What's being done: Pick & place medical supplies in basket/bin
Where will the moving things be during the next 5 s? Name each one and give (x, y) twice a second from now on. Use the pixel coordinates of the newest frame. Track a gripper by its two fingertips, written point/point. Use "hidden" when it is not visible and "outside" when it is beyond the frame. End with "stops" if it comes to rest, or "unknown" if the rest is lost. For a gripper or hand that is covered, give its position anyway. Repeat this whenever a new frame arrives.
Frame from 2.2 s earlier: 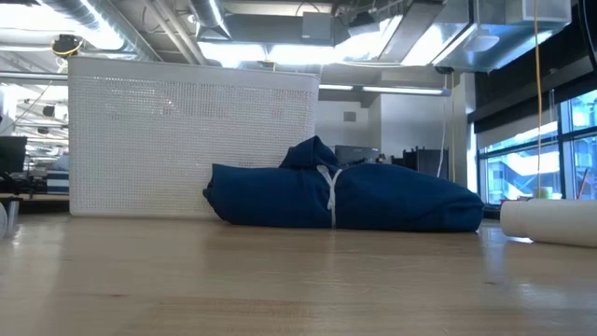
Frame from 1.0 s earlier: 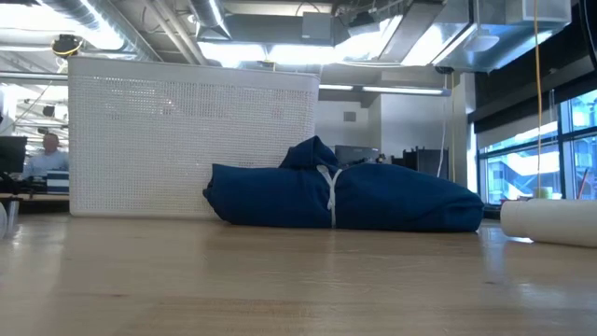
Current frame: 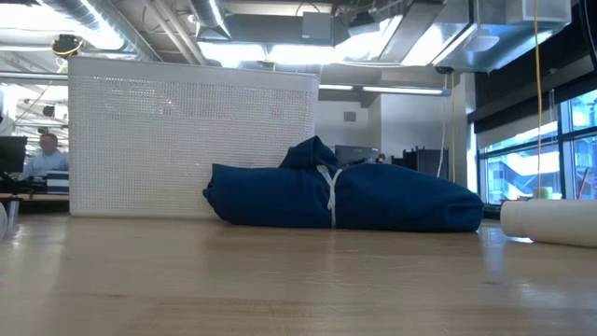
robot's left gripper: outside outside (240, 54)/(248, 44) (226, 125)/(236, 119) (215, 160)/(226, 154) (220, 181)/(233, 177) (226, 173)/(240, 168) (247, 117)/(258, 109) (263, 22)/(269, 5) (279, 6)/outside (280, 7)/outside
robot's right gripper: outside outside outside outside outside outside outside outside (503, 34)/(506, 61) (570, 169)/(571, 177) (581, 215)/(581, 219)

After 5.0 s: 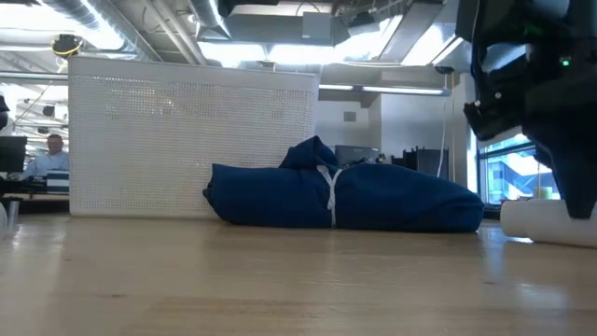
white plastic bottle: (551, 222) (554, 222) (462, 96) hidden hidden hidden (369, 2) (365, 2) (330, 20) (271, 59) hidden
robot's left gripper: (280, 7)/outside (280, 7)/outside outside (331, 4)/outside outside outside outside outside (327, 5)/outside (255, 74)/(263, 65) (228, 122)/(235, 119)
robot's right gripper: (581, 215)/(581, 219) (585, 231)/(583, 232) (484, 102)/(484, 120) outside/(389, 2) outside outside/(367, 8) outside/(367, 9) outside/(369, 8) outside/(424, 16) (409, 0)/(418, 12) (352, 38)/(364, 52)

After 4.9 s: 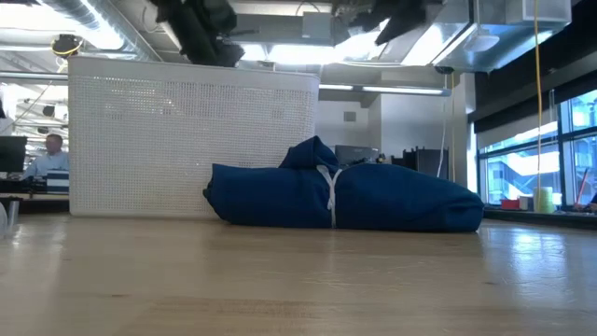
robot's left gripper: (229, 113)/(237, 109) (230, 156)/(237, 154) (232, 182)/(238, 182) (232, 179)/(240, 179) (247, 96)/(256, 90) outside (338, 29)/(346, 7) (344, 19)/outside (329, 38)/(338, 16) outside outside
robot's right gripper: (365, 33)/(378, 46) (335, 63)/(349, 79) (335, 66)/(350, 82) (350, 63)/(363, 84) (412, 41)/(426, 68) (520, 16)/(522, 55) outside outside outside outside outside

